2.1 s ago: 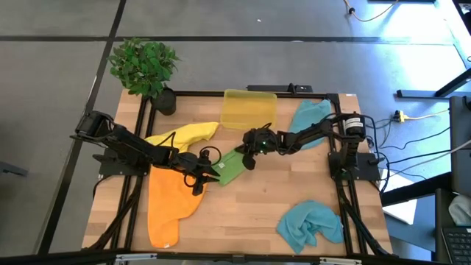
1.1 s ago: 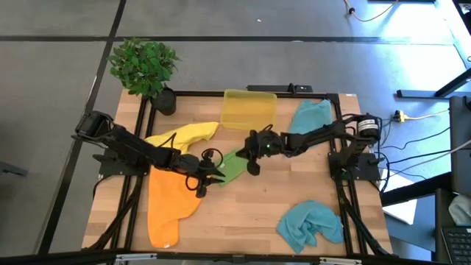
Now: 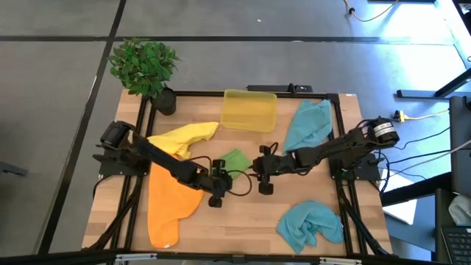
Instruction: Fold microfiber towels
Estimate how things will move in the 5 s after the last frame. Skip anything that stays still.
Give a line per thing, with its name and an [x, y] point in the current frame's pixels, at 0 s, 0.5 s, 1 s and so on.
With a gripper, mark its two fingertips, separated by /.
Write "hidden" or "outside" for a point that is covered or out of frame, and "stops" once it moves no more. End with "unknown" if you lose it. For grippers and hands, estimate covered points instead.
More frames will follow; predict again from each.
robot's left gripper: [231, 180]/[230, 189] [230, 174]/[230, 184] [226, 175]/[227, 185] [226, 175]/[227, 184] [226, 177]/[226, 181] [225, 179]/[225, 179] [227, 177]/[227, 177] [230, 177]/[230, 177] [230, 178]/[230, 178] [228, 180]/[228, 185] [229, 178]/[230, 187]
robot's right gripper: [249, 175]/[249, 169] [250, 175]/[250, 168] [249, 174]/[250, 168] [249, 178]/[248, 169] [247, 173]/[243, 163] [247, 169]/[243, 160] [247, 170]/[243, 161] [246, 170]/[243, 161] [247, 167]/[245, 162] [244, 166]/[244, 165] [242, 166]/[242, 165]

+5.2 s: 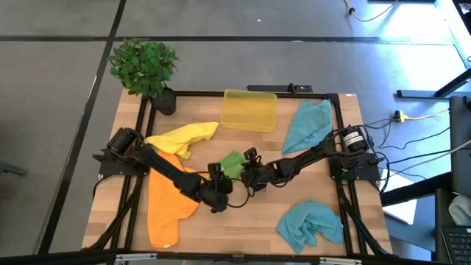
green towel: [231, 166] [231, 166] [231, 164] [233, 161] [240, 148] [247, 121] [249, 104] [249, 97] stops
robot's left gripper: [229, 177]/[230, 186] [229, 178]/[230, 186] [222, 172]/[224, 180] [224, 170]/[224, 170] [226, 144]/[226, 144] [235, 116]/[235, 116] [238, 97]/[238, 97] [240, 90]/[240, 90] [242, 91]/[242, 91] [241, 90]/[241, 90] [241, 101]/[241, 101]
robot's right gripper: [243, 166]/[242, 165] [242, 166]/[242, 166] [244, 166]/[243, 166] [247, 165]/[247, 165] [250, 150]/[250, 149] [260, 122]/[260, 122] [264, 105]/[264, 105] [263, 100]/[263, 99] [264, 99]/[264, 98] [263, 99]/[263, 99] [264, 105]/[264, 105]

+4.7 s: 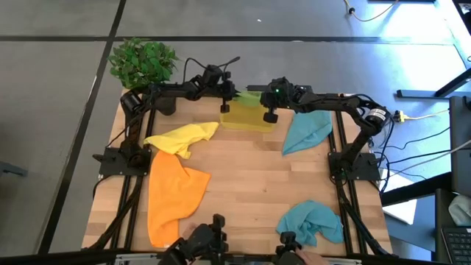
green towel: [249, 98] [249, 99] [249, 103] [249, 108] [251, 114] stops
robot's left gripper: [240, 95]/[240, 95] [240, 100]/[240, 100] [240, 96]/[240, 96] [240, 104]/[239, 107] [238, 109]/[237, 114] [239, 107]/[239, 112] [239, 136]/[238, 139] [221, 157]/[220, 159] [207, 174]/[207, 174] [210, 191]/[210, 191] [205, 173]/[204, 181]
robot's right gripper: [263, 101]/[263, 100] [264, 106]/[264, 105] [264, 100]/[264, 99] [264, 113]/[264, 112] [265, 123]/[264, 117] [264, 121]/[264, 115] [270, 137]/[268, 130] [266, 165]/[265, 158] [264, 182]/[264, 175] [259, 196]/[259, 189] [258, 198]/[257, 191]

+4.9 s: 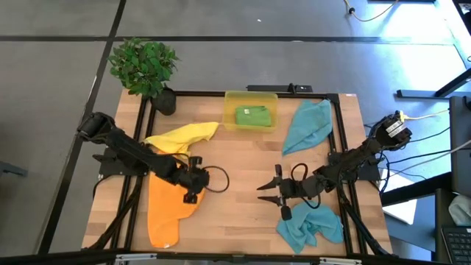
orange towel: [173, 197] [173, 197] [175, 197] [194, 196] [214, 195] [227, 189] [231, 183] [234, 178] [236, 173] [235, 172] [235, 169]
yellow towel: [181, 138] [181, 138] [183, 138] [187, 139] [192, 140] stops
robot's left gripper: [205, 178]/[204, 184] [206, 168]/[205, 176] [209, 173]/[207, 179] [226, 179]/[226, 179] [240, 166]/[240, 166] [240, 156]/[240, 156] [240, 148]/[240, 148] [239, 140]/[239, 140] [227, 137]/[227, 137] [222, 141]/[222, 141] [220, 143]/[220, 143]
robot's right gripper: [258, 198]/[257, 191] [257, 197]/[256, 189] [257, 197]/[256, 189] [256, 195]/[256, 187] [252, 189]/[252, 182] [249, 191]/[250, 180] [250, 199]/[250, 188] [248, 206]/[248, 197] [252, 209]/[251, 205] [252, 204]/[252, 200] [253, 194]/[253, 194]

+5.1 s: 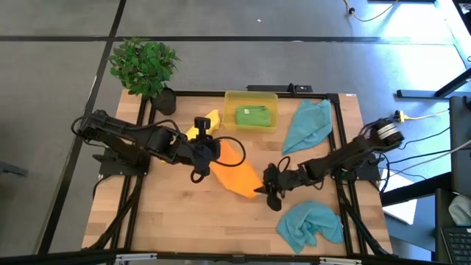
orange towel: [235, 168] [244, 152] [246, 144] [241, 175] [237, 202] [235, 200] [234, 193] [236, 187] stops
robot's left gripper: [219, 141]/[219, 141] [217, 122]/[217, 122] [205, 130]/[205, 130] [202, 169]/[202, 169] [195, 191]/[195, 191] [195, 171]/[195, 171] [201, 162]/[203, 165] [200, 160]/[203, 165] [202, 182]/[203, 188] [191, 192]/[191, 197] [195, 189]/[196, 194]
robot's right gripper: [255, 191]/[255, 190] [270, 162]/[270, 162] [277, 150]/[277, 149] [270, 182]/[270, 182] [273, 199]/[273, 198] [271, 184]/[272, 183] [271, 173]/[271, 173] [273, 161]/[274, 160] [274, 159]/[277, 153] [263, 194]/[265, 186] [254, 212]/[254, 205]

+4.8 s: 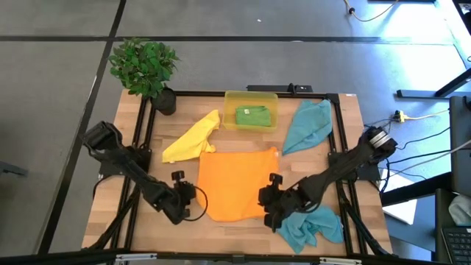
orange towel: [239, 185] [239, 185] [239, 180] [238, 176] [238, 174] [239, 173] [240, 173] [239, 173] [236, 174] [233, 178] [229, 180]
robot's left gripper: [193, 188]/[194, 194] [197, 195]/[198, 200] [201, 204]/[201, 210] [208, 212]/[207, 218] [212, 199]/[211, 204] [217, 186]/[217, 191] [219, 184]/[219, 189] [218, 185]/[218, 185] [205, 203]/[205, 203] [199, 219]/[198, 219] [201, 215]/[199, 220]
robot's right gripper: [259, 205]/[260, 198] [250, 207]/[250, 200] [247, 196]/[248, 190] [246, 186]/[247, 180] stops

